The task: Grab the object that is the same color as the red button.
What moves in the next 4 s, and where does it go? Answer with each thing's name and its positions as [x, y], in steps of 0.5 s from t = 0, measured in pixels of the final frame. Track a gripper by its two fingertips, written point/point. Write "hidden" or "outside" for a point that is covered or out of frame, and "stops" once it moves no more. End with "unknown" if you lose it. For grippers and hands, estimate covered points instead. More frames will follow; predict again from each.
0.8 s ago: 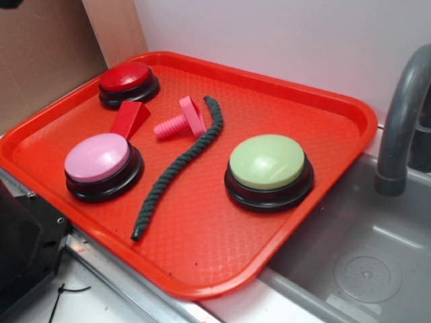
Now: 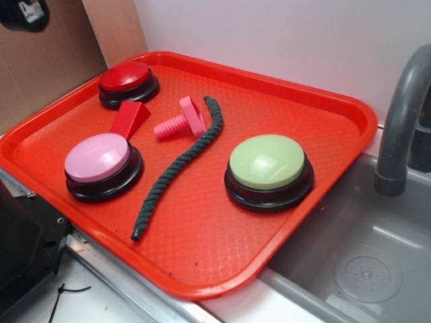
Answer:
red wedge block: [129, 119] [129, 119] [129, 119] [129, 119] [129, 119] [129, 119] [114, 101] [74, 50] [38, 8]
robot's right gripper: outside/[36, 24] [22, 49]/[75, 49] [69, 79]/[118, 78] [94, 103]/[137, 102] [109, 116]/[150, 117] [119, 119]/[149, 120] [109, 115]/[140, 119] [72, 53]/[106, 55] outside

